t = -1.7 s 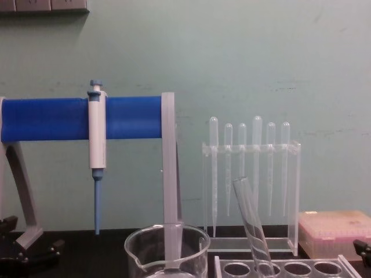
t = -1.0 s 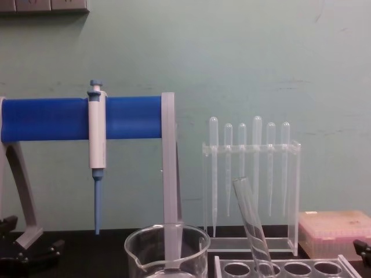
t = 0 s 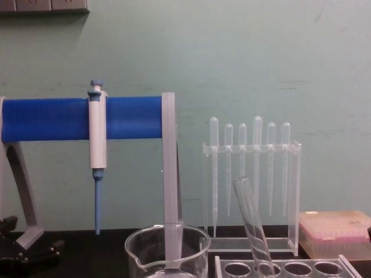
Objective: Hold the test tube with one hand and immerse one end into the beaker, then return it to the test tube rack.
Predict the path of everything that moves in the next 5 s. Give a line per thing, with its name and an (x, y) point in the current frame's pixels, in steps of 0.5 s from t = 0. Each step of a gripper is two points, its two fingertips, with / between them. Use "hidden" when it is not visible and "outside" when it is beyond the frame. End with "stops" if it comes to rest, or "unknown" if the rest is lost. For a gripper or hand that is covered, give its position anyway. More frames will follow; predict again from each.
glass test tube: (262, 258) (262, 258) (262, 258) (262, 258) (262, 250) (264, 210) (270, 170) stops
robot's right gripper: outside (306, 236)/(340, 203) (236, 240)/(267, 209) (224, 233)/(248, 211) (236, 224)/(245, 216) (244, 163)/(252, 159) (256, 128)/(265, 125) stops

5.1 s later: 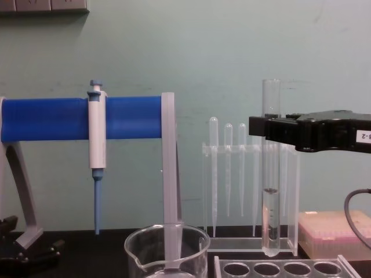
glass test tube: (271, 168) (271, 168) (271, 168) (271, 168) (271, 168) (269, 166) (265, 164) (262, 161) (230, 192) (197, 222) (171, 247)
robot's right gripper: (255, 128)/(265, 125) (255, 128)/(265, 125) (255, 128)/(265, 125) (255, 128)/(265, 125) (255, 128)/(265, 125) (255, 128)/(265, 125) (255, 128)/(265, 125) (244, 118)/(253, 115) (158, 109)/(168, 106) (150, 183)/(160, 177) (155, 202)/(164, 197)

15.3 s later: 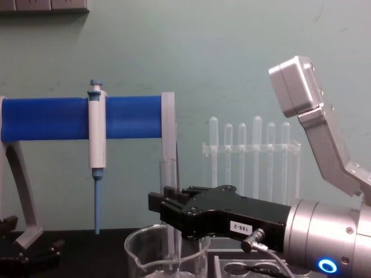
glass test tube: (170, 245) (170, 245) (170, 245) (170, 245) (170, 234) (170, 164) (216, 132) (274, 170) (269, 214) (262, 243) (261, 258)
robot's right gripper: (155, 201)/(164, 196) (155, 201)/(164, 196) (155, 201)/(164, 196) (155, 201)/(164, 195) (155, 201)/(164, 196) (151, 123)/(161, 120) (204, 48)/(214, 46) (262, 138)/(271, 134) (251, 172)/(260, 168) (242, 206)/(251, 201) (241, 218)/(260, 204)

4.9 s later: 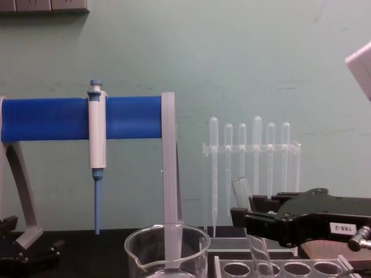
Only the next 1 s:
robot's right gripper: (238, 217)/(255, 205) (318, 244)/(352, 218) outside

